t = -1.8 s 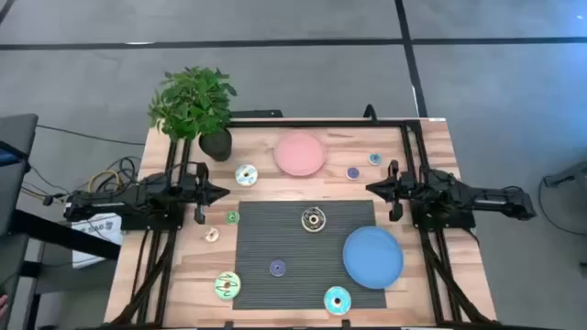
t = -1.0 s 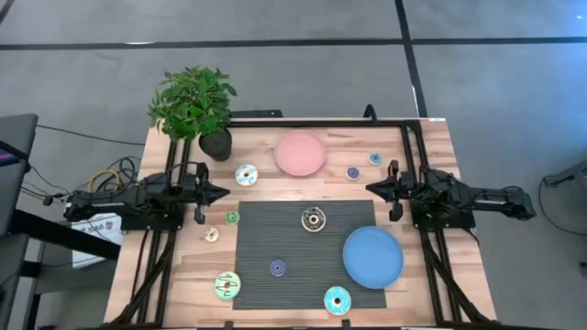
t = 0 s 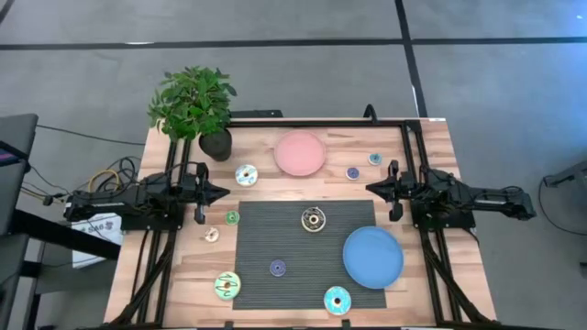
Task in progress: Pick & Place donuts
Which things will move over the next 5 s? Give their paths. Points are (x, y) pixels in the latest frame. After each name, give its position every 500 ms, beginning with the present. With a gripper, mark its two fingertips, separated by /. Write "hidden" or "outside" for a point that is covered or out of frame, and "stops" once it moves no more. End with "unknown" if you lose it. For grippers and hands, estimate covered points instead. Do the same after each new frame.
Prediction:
robot's left gripper: (230, 192)/(230, 192) (230, 192)/(230, 192) (227, 192)/(227, 192) (246, 184)/(246, 184) (271, 208)/(271, 208) (262, 211)/(262, 221) (241, 245)/(239, 263) (228, 265)/(226, 282) (227, 267)/(224, 284) stops

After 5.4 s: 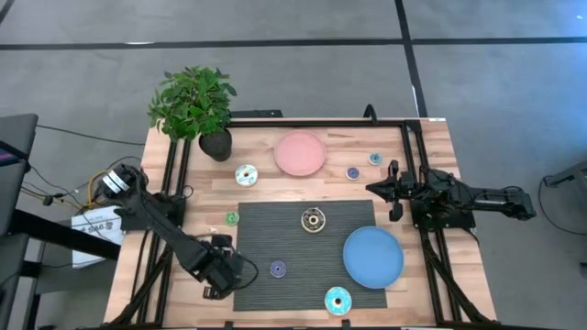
large green drizzled donut: (228, 283) (269, 239) (301, 198) (321, 160) (306, 145) (300, 143) stops
robot's left gripper: (227, 264)/(226, 273) (258, 230)/(260, 238) (316, 186)/(320, 193) (313, 152)/(318, 158) (298, 131)/(302, 136) (293, 138)/(298, 143) (291, 133)/(298, 140) (296, 128)/(304, 136) (326, 161)/(327, 162) (315, 203)/(315, 203) (297, 212)/(297, 212)

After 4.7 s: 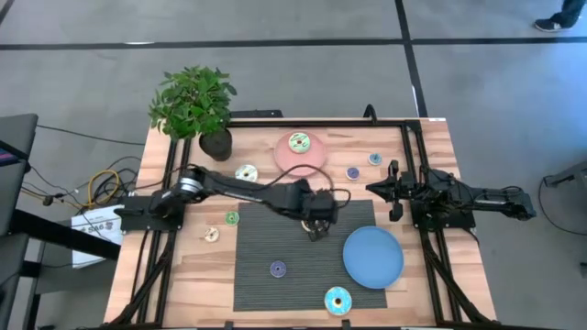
small light blue donut: (375, 159) (375, 159) hidden hidden (375, 159) (375, 159) (375, 159) (375, 159) (376, 158) (374, 176) hidden
robot's left gripper: (315, 209)/(315, 209) (275, 214)/(275, 214) (245, 211)/(245, 211) (242, 208)/(242, 208) (242, 203)/(242, 203) (242, 200)/(242, 200) (242, 200)/(242, 200) (242, 200)/(242, 200) (242, 200)/(242, 200) (242, 200)/(242, 200) (242, 206)/(242, 206)
robot's right gripper: (366, 187)/(366, 187) (366, 184)/(366, 184) (369, 155)/(369, 155) (377, 136)/(377, 136) (371, 148)/(385, 146) (365, 156)/(385, 153) (367, 162)/(383, 159) (368, 161)/(381, 159) (370, 162)/(381, 159) (363, 174)/(375, 172) (369, 239)/(382, 238)

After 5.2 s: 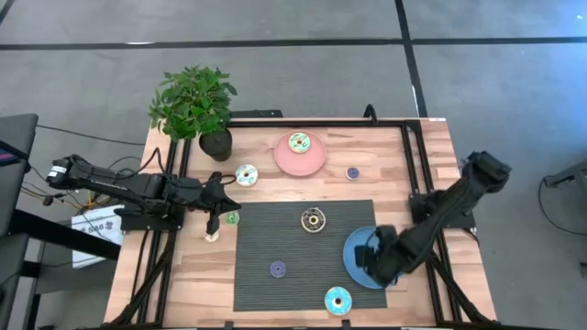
robot's left gripper: (241, 207)/(241, 207) (242, 207)/(242, 207) (241, 209)/(241, 209) (241, 214)/(241, 214) (241, 206)/(242, 209) (240, 196)/(242, 206) (231, 205)/(235, 214) (233, 211)/(237, 223) (234, 209)/(238, 223) (235, 208)/(237, 224) (232, 208)/(233, 223)
robot's right gripper: (369, 260)/(382, 260) (366, 272)/(379, 272) (366, 274)/(381, 273) (374, 259)/(389, 259) (375, 253)/(390, 252) (368, 245)/(383, 244) (361, 236)/(376, 234) stops

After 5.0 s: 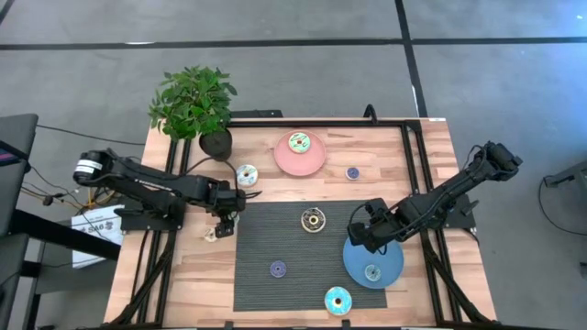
small green donut: (232, 217) (232, 217) (233, 217) hidden (269, 204) (333, 228) (358, 251) (355, 254) (357, 254) stops
robot's left gripper: (232, 208)/(233, 223) (231, 209)/(234, 224) (231, 211)/(234, 223) (231, 206)/(234, 216) (267, 197)/(272, 209) (338, 219)/(342, 231) (356, 246)/(358, 259) (352, 248)/(355, 260) (355, 246)/(357, 259) stops
robot's right gripper: (358, 235)/(372, 231) (358, 235)/(372, 231) (359, 234)/(373, 231) (360, 233)/(374, 229) (371, 203)/(383, 197) (378, 185)/(388, 177) stops

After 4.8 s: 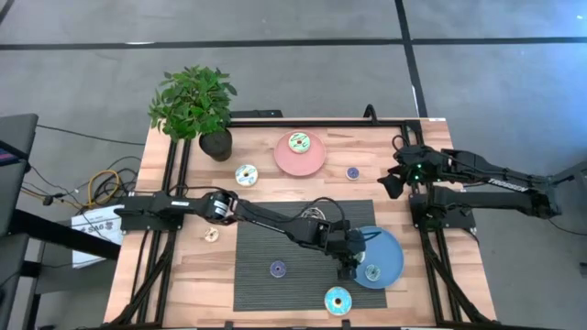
robot's left gripper: (358, 250)/(360, 263) (358, 246)/(360, 261) (358, 243)/(361, 260) (344, 214)/(347, 227) (299, 234)/(299, 235) (252, 225)/(252, 225) (241, 209)/(241, 209) (232, 207)/(232, 207) stops
robot's right gripper: (379, 180)/(387, 172) (379, 181)/(388, 173) (380, 181)/(388, 173) (380, 181)/(389, 173) (373, 176)/(381, 169) (325, 185)/(331, 174) (317, 209)/(325, 197) (314, 221)/(322, 210) (315, 217)/(324, 207) (316, 221)/(323, 212) (315, 219)/(320, 213)

